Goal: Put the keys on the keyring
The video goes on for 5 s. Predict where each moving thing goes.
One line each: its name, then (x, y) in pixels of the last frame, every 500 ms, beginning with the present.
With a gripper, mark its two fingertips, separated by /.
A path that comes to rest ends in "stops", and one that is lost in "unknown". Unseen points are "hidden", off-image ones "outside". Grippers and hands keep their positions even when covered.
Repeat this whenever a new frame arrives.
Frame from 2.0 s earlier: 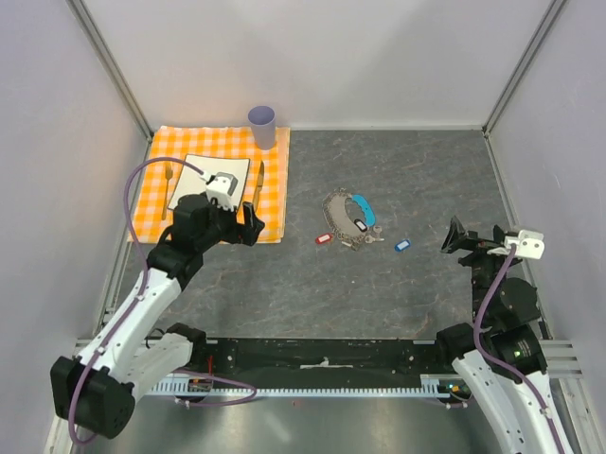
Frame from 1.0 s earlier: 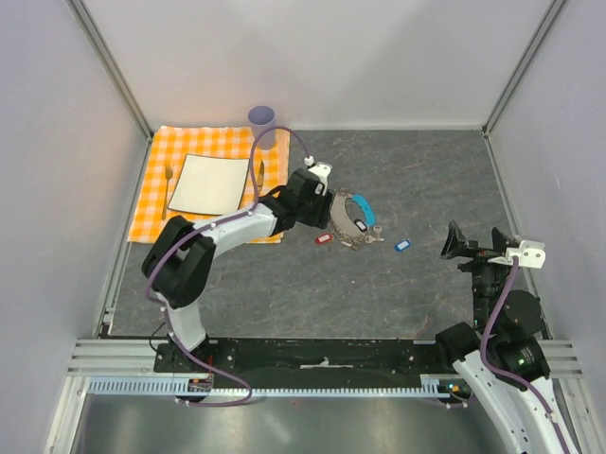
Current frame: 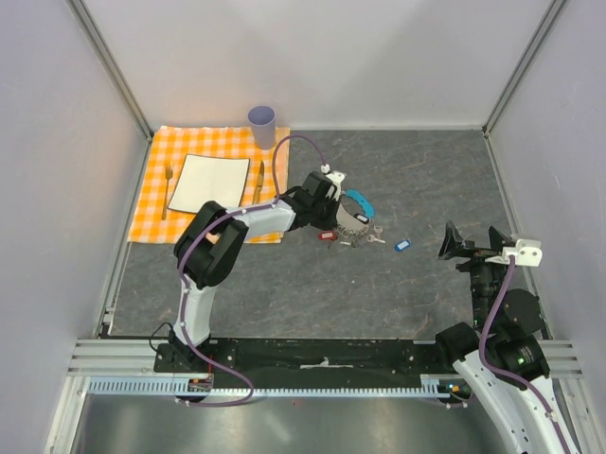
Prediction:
large metal keyring with blue handle: (352, 219) (334, 234) (338, 246) (341, 248) (339, 248) stops
robot's left gripper: (335, 226)/(335, 226) (317, 247)/(317, 247) (322, 267)/(322, 267) (331, 259)/(341, 260) (317, 250)/(331, 253) (289, 235)/(298, 236) (294, 233)/(301, 234) (298, 233)/(305, 235) (299, 229)/(306, 231) (303, 230)/(305, 232) (304, 231)/(307, 234)
robot's right gripper: (450, 221)/(489, 225) (448, 222)/(487, 225) (447, 222)/(486, 225) (445, 222)/(484, 224) (445, 222)/(484, 224) (444, 222)/(482, 224) (442, 223)/(481, 223) (442, 222)/(481, 223) (440, 223)/(478, 223) (438, 224)/(476, 222) (435, 225)/(473, 222)

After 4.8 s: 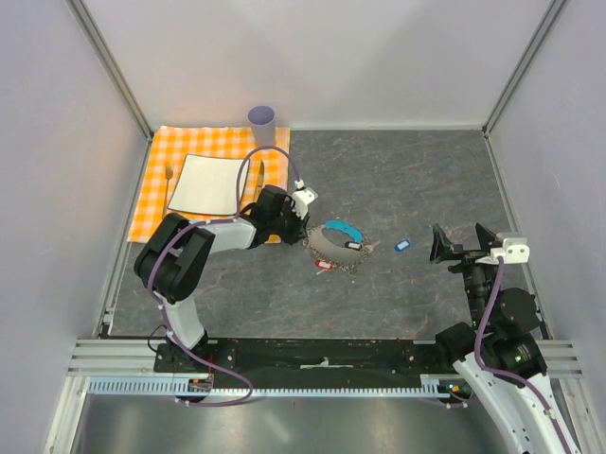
large metal keyring with blue handle: (337, 245) (338, 246) (341, 249) (341, 250) (342, 250) (342, 250) (340, 252) (336, 256) stops
robot's left gripper: (304, 232)/(307, 235) (306, 230)/(308, 232) (309, 233)/(310, 233) (307, 238)/(308, 239) (305, 233)/(309, 238) (307, 230)/(313, 237) (313, 233)/(314, 235) (302, 252)/(302, 252) (300, 258)/(300, 258) (304, 261)/(304, 261) (303, 256)/(303, 256)
robot's right gripper: (436, 224)/(475, 222) (434, 224)/(473, 221) (434, 224)/(473, 221) (434, 224)/(472, 221) (433, 224)/(471, 221) (432, 224)/(471, 221) (432, 224)/(471, 221) (431, 224)/(469, 220) (423, 223)/(460, 219) (396, 225)/(430, 222) (406, 249)/(430, 253)

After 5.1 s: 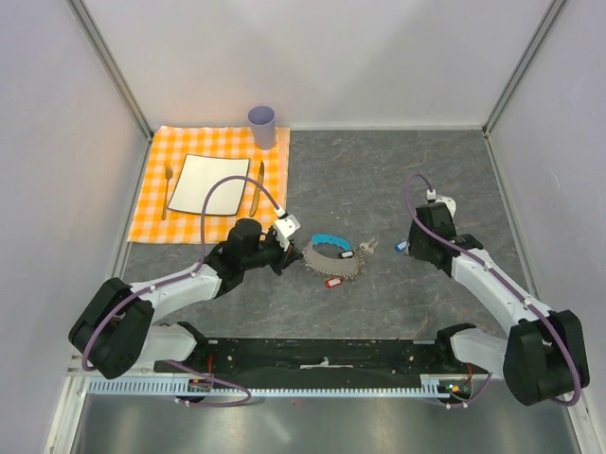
large metal keyring with blue handle: (335, 258) (331, 258) (331, 258) (331, 258) (332, 259) (336, 262) (338, 264) (339, 266) (340, 267) (340, 268) (337, 271)
key with blue tag: (402, 245) (402, 245) (402, 246) (402, 246) (398, 247) (369, 252) (347, 259) (341, 264) (336, 270) (334, 275) (333, 281)
robot's left gripper: (303, 255)/(303, 255) (298, 254)/(298, 254) (298, 254)/(298, 254) (298, 254)/(298, 254) (298, 255)/(298, 255) (307, 262)/(307, 262) (315, 266)/(315, 266) (324, 262)/(324, 262) (327, 270)/(327, 270) (327, 272)/(327, 272) (326, 277)/(326, 277)
robot's right gripper: (412, 248)/(427, 252) (411, 241)/(418, 242) (410, 236)/(414, 237) (411, 237)/(413, 237) (411, 236)/(411, 236) (386, 220)/(386, 220) (350, 253)/(350, 253) (340, 261)/(340, 261) (338, 264)/(338, 264) (336, 269)/(336, 269) (337, 276)/(337, 276)

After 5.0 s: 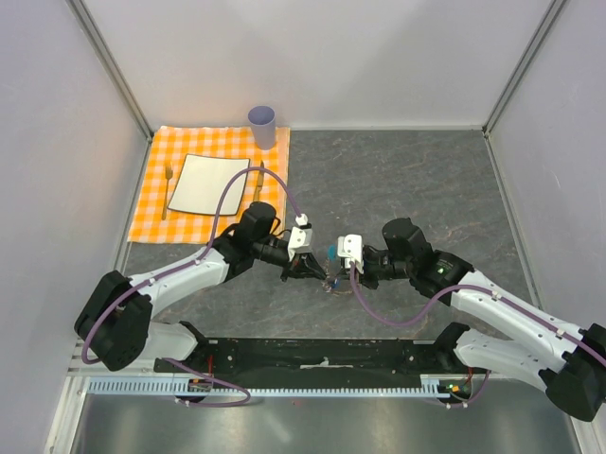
key with blue tag: (333, 281) (332, 281) (332, 279) (335, 265) stops
robot's left gripper: (326, 277)/(326, 277) (326, 278)/(326, 278) (325, 276)/(325, 276) (324, 260)/(324, 260) stops
robot's right gripper: (337, 275)/(337, 275) (336, 275)/(336, 275) (335, 273)/(335, 273) (334, 253)/(334, 253) stops

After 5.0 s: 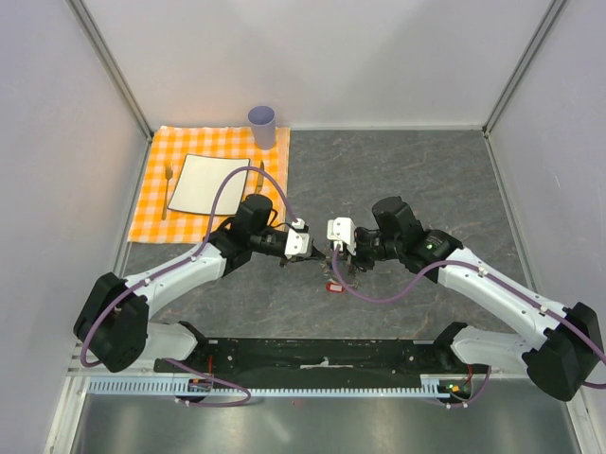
key with blue tag: (332, 264) (332, 264) (332, 264) (332, 263) (332, 261) (331, 259) (331, 259) (338, 262) (379, 277) (387, 277) (388, 277)
robot's left gripper: (325, 258)/(325, 258) (325, 258)/(325, 258) (325, 258)/(325, 258) (327, 254)/(327, 254) (326, 251)/(326, 251) (326, 251)/(326, 251) (326, 252)/(326, 252) (327, 252)/(327, 252) (329, 255)/(329, 255) (316, 259)/(316, 259) (309, 251)/(309, 251)
robot's right gripper: (336, 257)/(336, 257) (335, 258)/(335, 258) (334, 258)/(334, 258) (331, 256)/(331, 256) (331, 252)/(331, 252) (330, 251)/(330, 251) (330, 251)/(330, 251) (330, 250)/(331, 247) (336, 243)/(340, 232) (370, 241)/(379, 237) (390, 261)/(397, 261)

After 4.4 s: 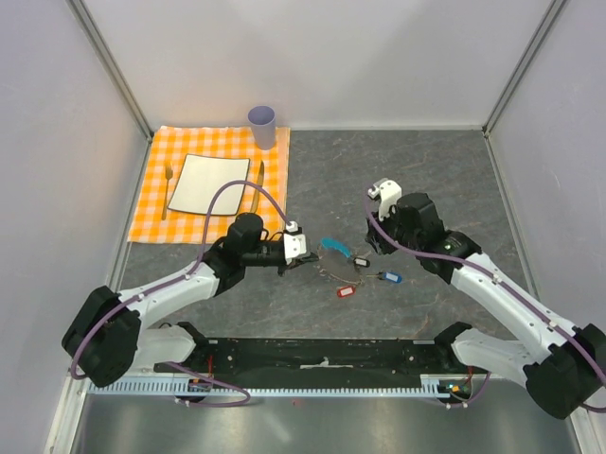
key with blue tag: (387, 277) (388, 277) (388, 277) (388, 277) (385, 276) (386, 259) (399, 270) (395, 265) (392, 260) stops
robot's left gripper: (318, 258)/(318, 258) (309, 252)/(309, 252) stops
robot's right gripper: (366, 238)/(374, 233) (389, 261)/(395, 260) (389, 267)/(395, 267) (382, 270)/(387, 270) (385, 264)/(385, 264) (388, 247)/(388, 247) (401, 260)/(401, 260) (395, 254)/(395, 254) (391, 246)/(397, 245) (395, 245)/(401, 245) (399, 243)/(403, 245)

